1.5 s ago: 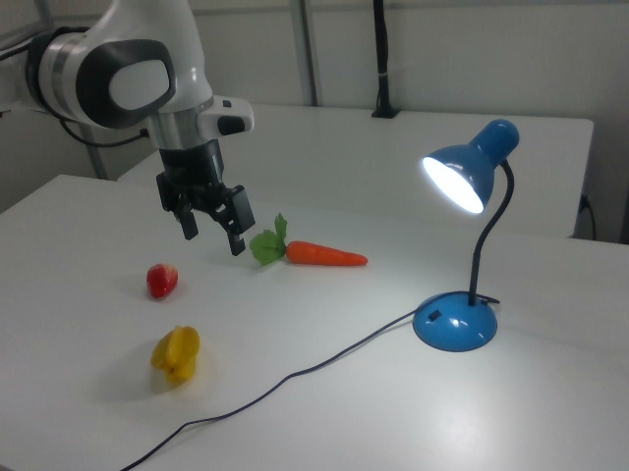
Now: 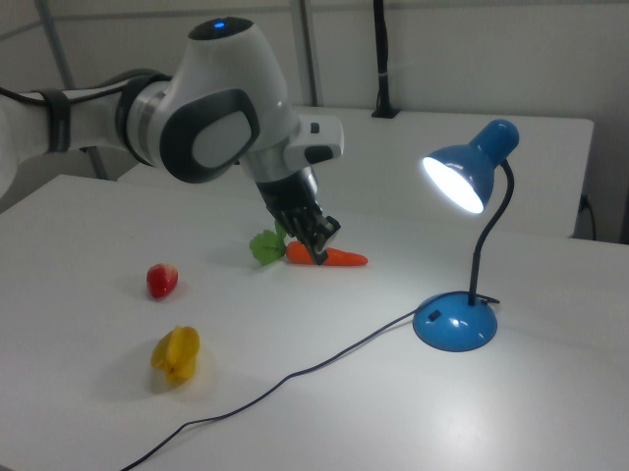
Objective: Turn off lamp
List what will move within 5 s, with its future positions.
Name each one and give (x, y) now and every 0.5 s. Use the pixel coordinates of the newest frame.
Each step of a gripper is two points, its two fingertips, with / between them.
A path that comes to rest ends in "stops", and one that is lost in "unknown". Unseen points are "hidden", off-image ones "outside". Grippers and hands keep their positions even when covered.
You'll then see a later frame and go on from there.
gripper: (330, 260)/(328, 259) (383, 285)/(382, 285) (426, 294)/(426, 294) (446, 299)/(446, 299) (449, 304)/(449, 304) (443, 302)/(443, 302) (440, 310)/(440, 309) (443, 307)/(442, 306) (442, 311)/(442, 311) stops

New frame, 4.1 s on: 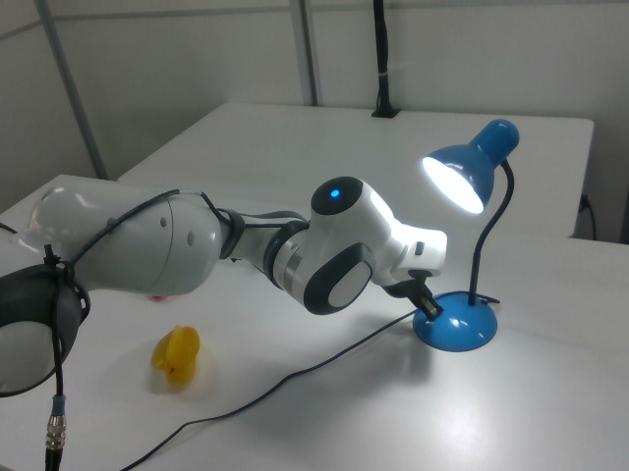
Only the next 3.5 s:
gripper: (442, 312)/(442, 312) (442, 314)/(442, 314) (441, 315)/(441, 315) (423, 315)/(423, 315) (345, 288)/(345, 288) (251, 264)/(246, 261) (242, 260)/(209, 247) (231, 253)/(191, 239)

